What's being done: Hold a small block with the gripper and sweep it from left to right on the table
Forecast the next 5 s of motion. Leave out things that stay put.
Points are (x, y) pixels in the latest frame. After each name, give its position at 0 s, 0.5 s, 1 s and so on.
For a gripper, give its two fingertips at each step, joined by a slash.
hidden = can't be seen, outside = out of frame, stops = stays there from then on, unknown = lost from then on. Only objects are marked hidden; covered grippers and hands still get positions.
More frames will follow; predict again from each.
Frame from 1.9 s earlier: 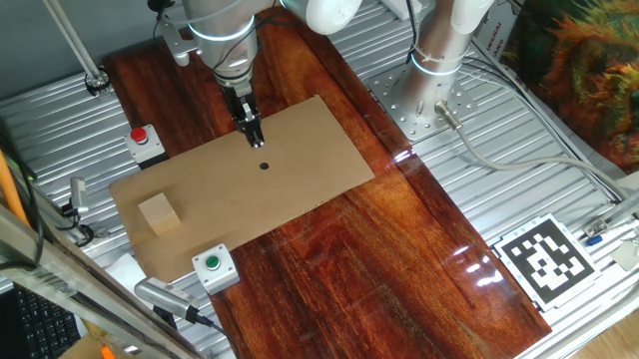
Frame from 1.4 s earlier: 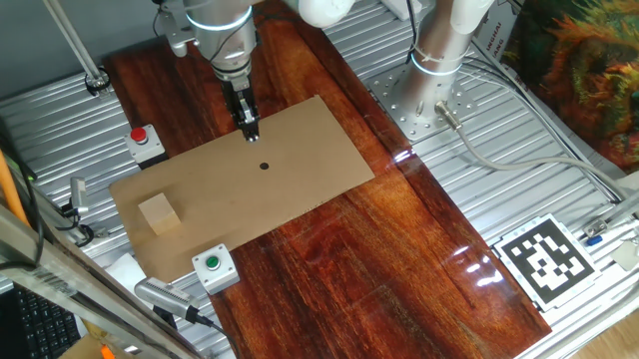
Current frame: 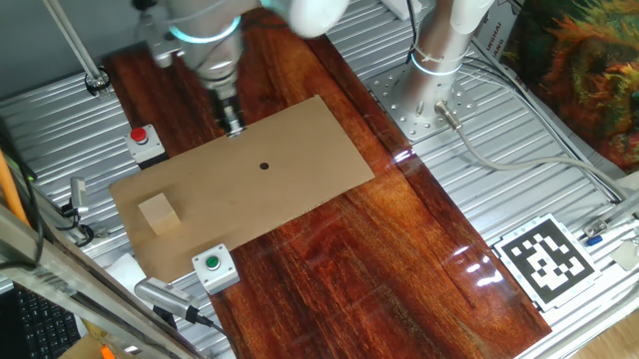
gripper: (226, 138)/(226, 138) (192, 157)/(192, 157) (178, 175)/(178, 175) (155, 199)/(155, 199) (149, 210)/(149, 210) (152, 208)/(152, 208) (154, 206)/(153, 203) (156, 211)/(151, 201) (158, 218)/(148, 194) (161, 223)/(146, 188) (161, 223)/(146, 189)

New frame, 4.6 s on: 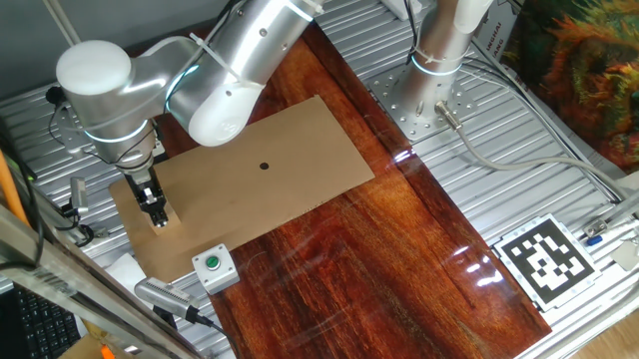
gripper: (161, 223)/(146, 188) (161, 223)/(146, 189) (161, 223)/(146, 189) (161, 223)/(146, 189) (164, 228)/(148, 193) (164, 227)/(148, 192) (165, 228)/(149, 194) (166, 228)/(150, 194) (163, 226)/(151, 200) stops

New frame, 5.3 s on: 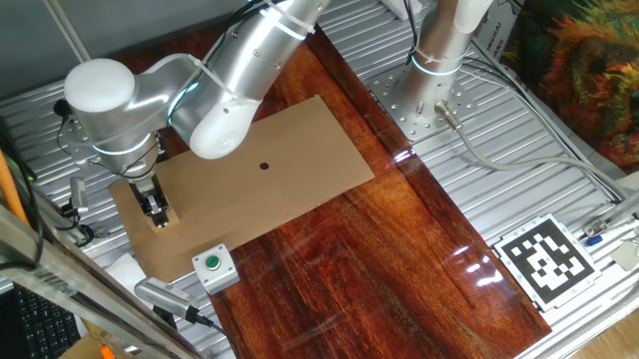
small wooden block: (160, 213) (161, 211) (163, 209) (164, 207) (164, 207) (163, 207) (163, 207) (162, 207) (163, 207) (165, 205) (169, 203)

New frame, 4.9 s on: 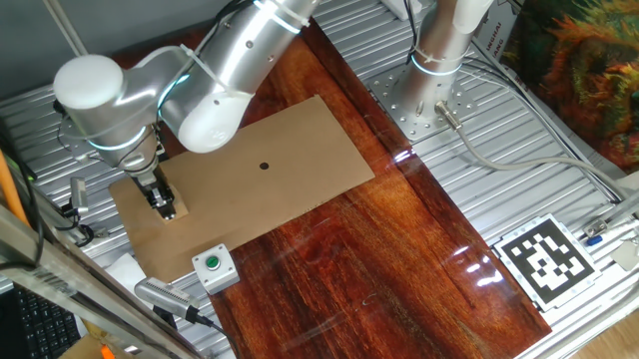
small wooden block: (168, 203) (173, 201) (177, 198) (183, 193) (190, 190) (200, 185) (207, 181) (216, 177) (225, 174) (234, 170) (244, 167)
gripper: (170, 215)/(162, 196) (174, 213)/(166, 194) (179, 208)/(171, 190) (186, 205)/(177, 186) (193, 201)/(184, 183) (202, 195)/(193, 177) (208, 191)/(200, 173) (218, 187)/(210, 169) (227, 183)/(218, 166) (234, 180)/(225, 162) (245, 177)/(236, 159)

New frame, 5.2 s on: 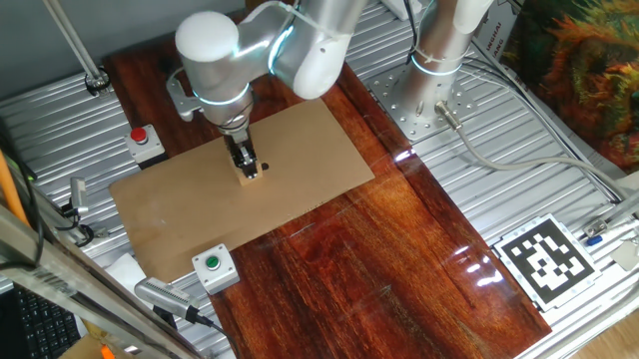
small wooden block: (248, 166) (255, 163) (262, 162) (268, 160) (273, 159) stops
gripper: (248, 175)/(239, 158) (255, 172)/(247, 155) (264, 171)/(254, 154) (272, 169)/(263, 152) (278, 168)/(268, 151) (281, 167)/(271, 150) (280, 167)/(270, 150) (281, 167)/(271, 150) (281, 169)/(267, 146) (279, 164)/(261, 136) (269, 161)/(250, 131)

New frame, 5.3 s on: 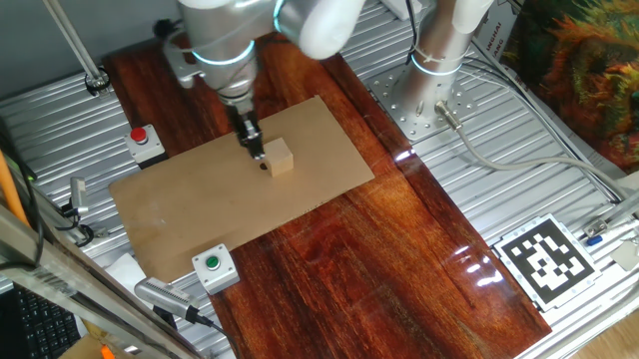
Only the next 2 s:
gripper: (258, 159)/(241, 131) (223, 163)/(212, 144) (214, 162)/(207, 148) (211, 155)/(211, 155) (211, 155)/(211, 155)

